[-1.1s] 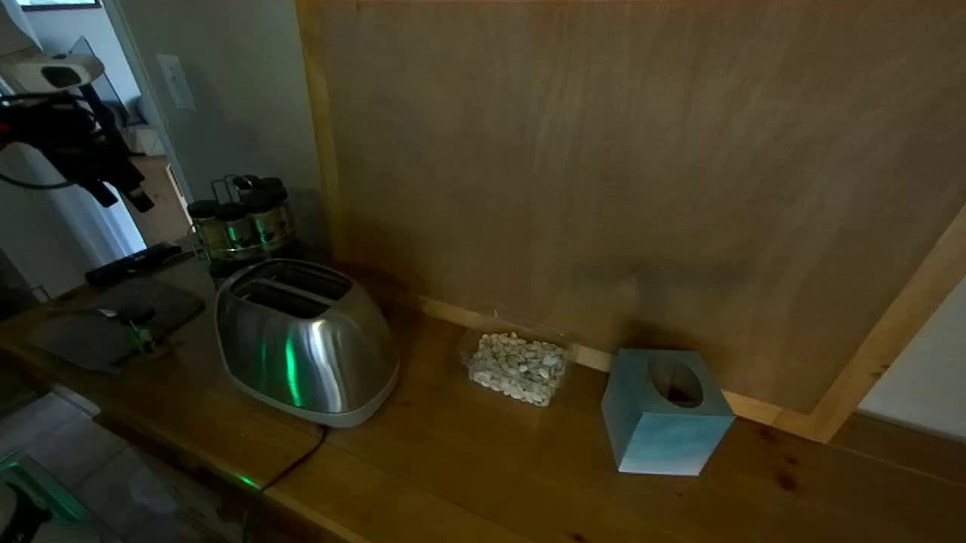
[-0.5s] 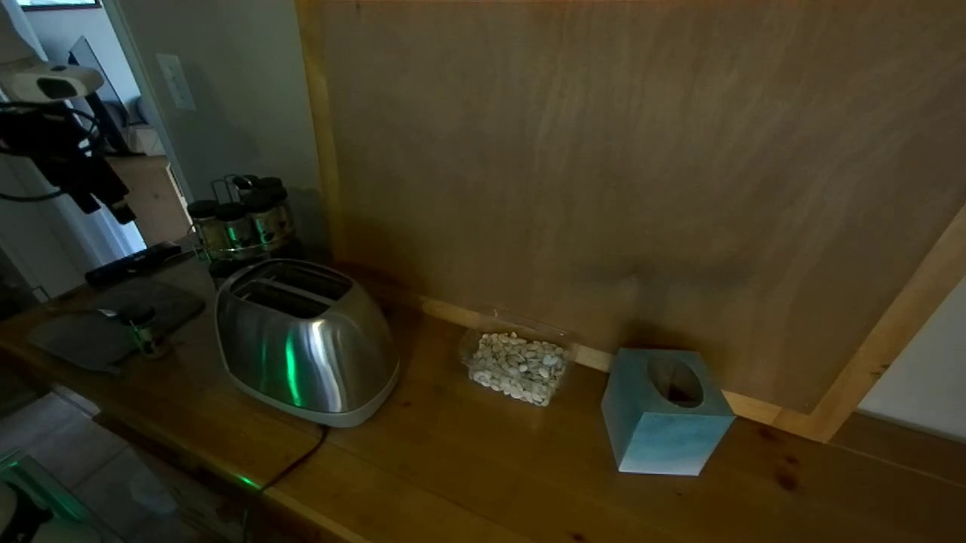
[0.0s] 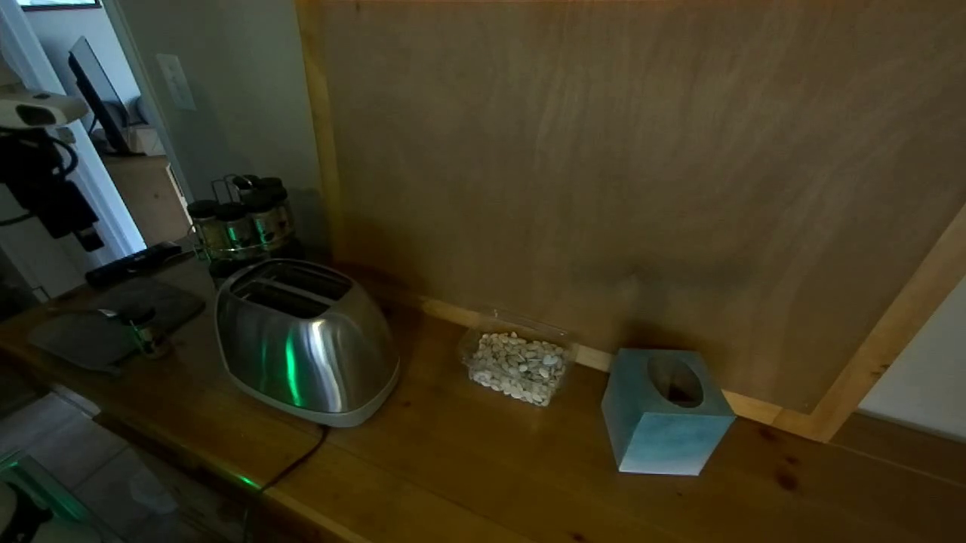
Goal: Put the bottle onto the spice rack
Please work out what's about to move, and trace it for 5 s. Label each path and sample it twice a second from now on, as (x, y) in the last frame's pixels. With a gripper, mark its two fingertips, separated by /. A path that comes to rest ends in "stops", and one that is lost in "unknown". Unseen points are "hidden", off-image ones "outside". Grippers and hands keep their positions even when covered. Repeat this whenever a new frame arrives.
glass spice bottle with black cap: (146, 332) (146, 332) (146, 332) (146, 332) (146, 332) (146, 333) (142, 331) (132, 302) (136, 242) (146, 219) (160, 199)
gripper: (96, 246)/(66, 234) (118, 278)/(90, 266) (140, 273)/(116, 258) (141, 300)/(121, 283) (143, 321)/(124, 304) (141, 330)/(130, 321) (139, 329)/(128, 320) (121, 304)/(109, 295) (128, 226)/(115, 221) (130, 226)/(117, 221) (148, 190)/(134, 186)

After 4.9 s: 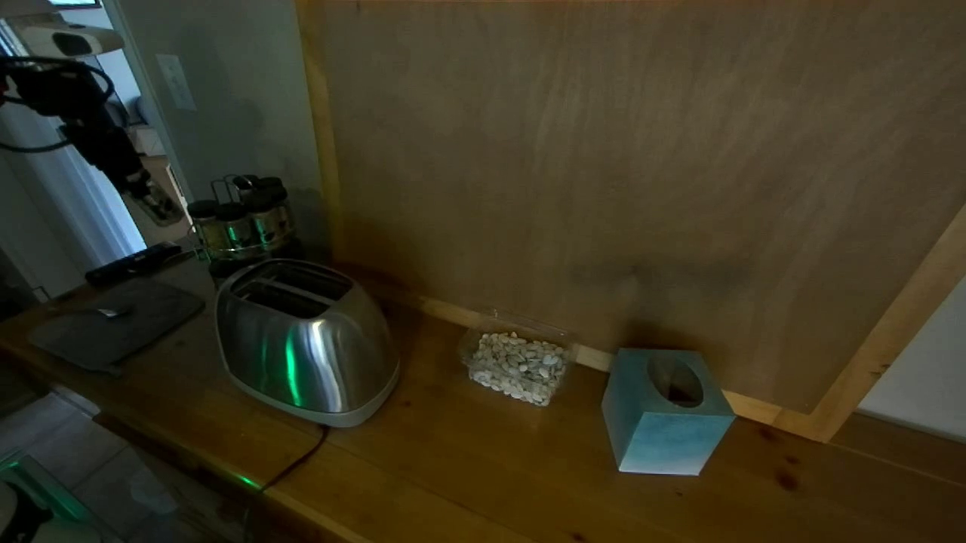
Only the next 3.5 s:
glass spice bottle with black cap: (155, 201) (183, 196) (192, 216) (193, 221) stops
gripper: (144, 194)/(130, 190) (174, 188)/(159, 183) (185, 204)/(169, 199) (187, 211)/(171, 207) (192, 216)/(175, 212) (199, 214)/(173, 207) (193, 192)/(161, 185) (170, 156)/(140, 155)

